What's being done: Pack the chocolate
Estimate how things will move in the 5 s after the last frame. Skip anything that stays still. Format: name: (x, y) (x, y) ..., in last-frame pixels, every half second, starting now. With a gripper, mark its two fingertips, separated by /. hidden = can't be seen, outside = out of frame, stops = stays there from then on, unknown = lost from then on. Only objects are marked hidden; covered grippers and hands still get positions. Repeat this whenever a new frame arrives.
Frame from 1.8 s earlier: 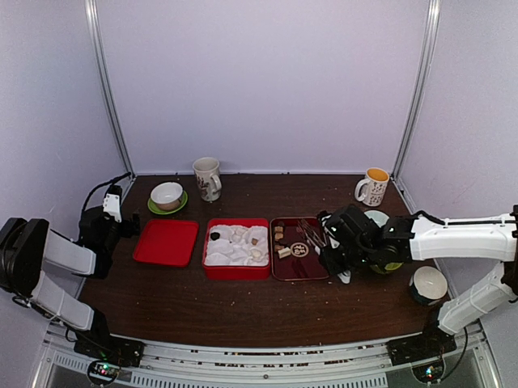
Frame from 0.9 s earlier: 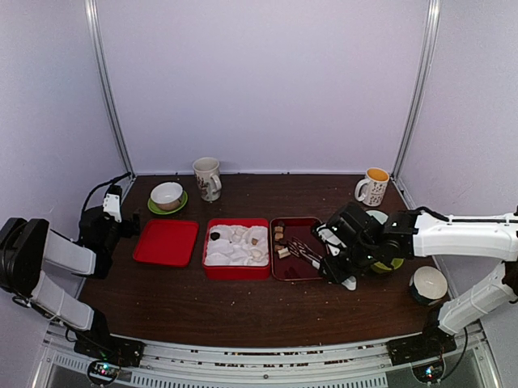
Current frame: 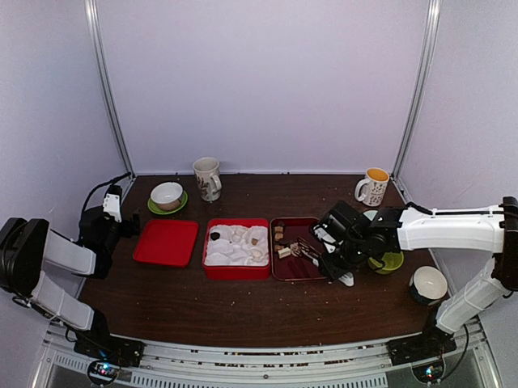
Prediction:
metal tongs with white handle: (321, 260) (315, 255) (314, 260) (314, 265) (315, 261) (310, 264) (308, 268) (310, 261) (313, 252) (314, 244) (312, 239)
white chocolate piece: (284, 252) (284, 252) (282, 258) (280, 263) (280, 264) (280, 264) (281, 264) (282, 254) (285, 241) (284, 231) (281, 226)
right gripper: (321, 269)/(327, 260) (314, 264)/(321, 255) (316, 268)/(321, 260) (318, 273)/(322, 264) (318, 270)/(322, 261) (313, 272)/(317, 261) (312, 275)/(316, 266) (314, 269)/(319, 260) (317, 261)/(323, 252) (318, 254)/(324, 245) (314, 249)/(320, 241)

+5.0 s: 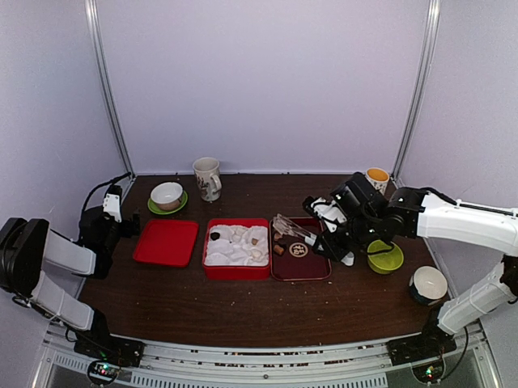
metal tongs with white handle: (312, 239) (283, 245) (271, 251) (266, 252) (266, 246) (290, 241) (313, 248) (319, 254) (323, 259) (321, 260) (317, 260)
white chocolate piece: (281, 226) (251, 232) (242, 239) (239, 242) (237, 247) stops
right gripper: (314, 249)/(320, 241) (286, 253)/(291, 245) (273, 260)/(278, 251) (269, 261)/(274, 252) (269, 257)/(275, 245) (292, 252)/(300, 242) (314, 259)/(322, 249) (320, 265)/(328, 255) (323, 270)/(332, 260) (322, 271)/(330, 261) (318, 270)/(325, 261)

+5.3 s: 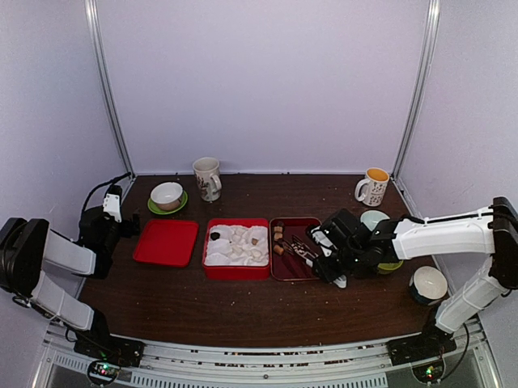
metal tongs with white handle: (312, 260) (310, 262) (307, 266) (306, 262) (309, 259) (302, 252) (277, 247) (247, 251) (244, 252) (244, 249) (244, 242)
light brown chocolate piece: (278, 250) (278, 250) (278, 249) (278, 247) (280, 243) (272, 234) (246, 230) (217, 237) (217, 241) (219, 245) (221, 248)
right gripper: (313, 271)/(321, 261) (312, 272)/(319, 262) (309, 274)/(315, 265) (308, 271)/(313, 263) (310, 267)/(316, 259) (303, 260)/(309, 252) (279, 256)/(285, 248) (250, 260)/(256, 251) (246, 262)/(252, 252) (245, 260)/(252, 249) (245, 254)/(252, 242)

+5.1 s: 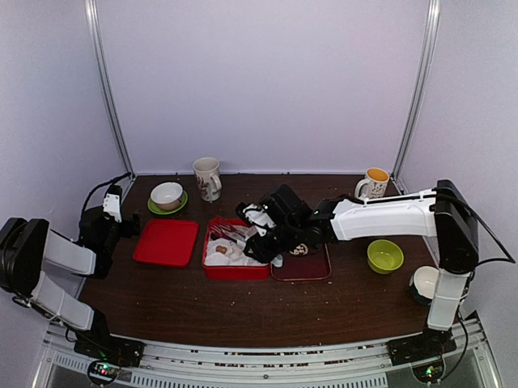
metal tongs with white handle: (244, 241) (263, 234) (297, 235) (309, 239) (321, 244) (327, 248) (326, 252) (326, 256) (326, 264) (326, 274) (326, 284)
right gripper: (245, 252)/(253, 241) (265, 245)/(273, 235) (300, 247)/(308, 237) (310, 251)/(319, 241) (321, 255)/(329, 246) (327, 259)/(336, 250) (325, 263)/(334, 253) (326, 267)/(334, 257) (325, 271)/(335, 262) (324, 275)/(337, 267) (323, 281)/(338, 273)

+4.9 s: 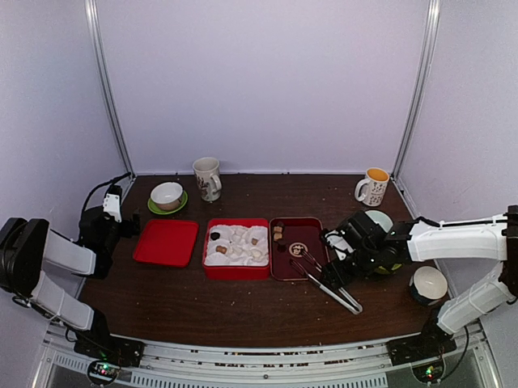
metal tongs with white handle: (326, 284) (326, 284) (323, 277) (320, 270) (317, 264) (315, 262) (314, 261) (312, 263) (310, 267) (308, 262) (306, 256)
right gripper: (323, 279)/(338, 272) (326, 295)/(338, 284) (323, 287)/(333, 277) (321, 278)/(328, 270) (317, 272)/(323, 264) (315, 270)/(322, 262) (314, 269)/(320, 261) (313, 271)/(319, 263) (312, 274)/(317, 266) (309, 269)/(315, 261) (307, 264)/(313, 256)

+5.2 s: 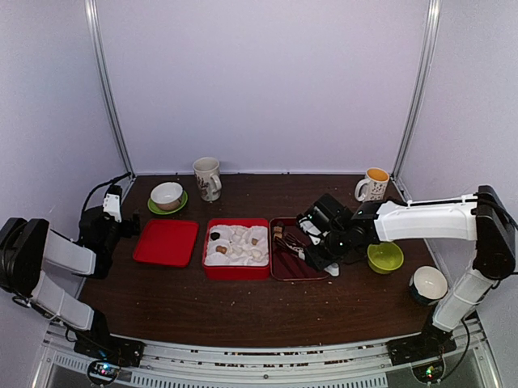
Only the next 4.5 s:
metal tongs with white handle: (305, 254) (305, 253) (305, 247) (299, 257) (300, 260) (306, 255) (312, 250) (318, 245) (317, 259) (312, 281)
dark chocolate piece: (280, 242) (281, 240) (279, 233) (267, 244) (262, 253) (262, 256) (262, 259) stops
right gripper: (306, 262)/(312, 254) (306, 261)/(312, 253) (307, 256)/(313, 248) (303, 265)/(308, 257) (304, 268)/(309, 259) (309, 264)/(315, 255) (314, 260)/(321, 251) (320, 256)/(327, 246) (318, 259)/(328, 251) (314, 265)/(326, 259)

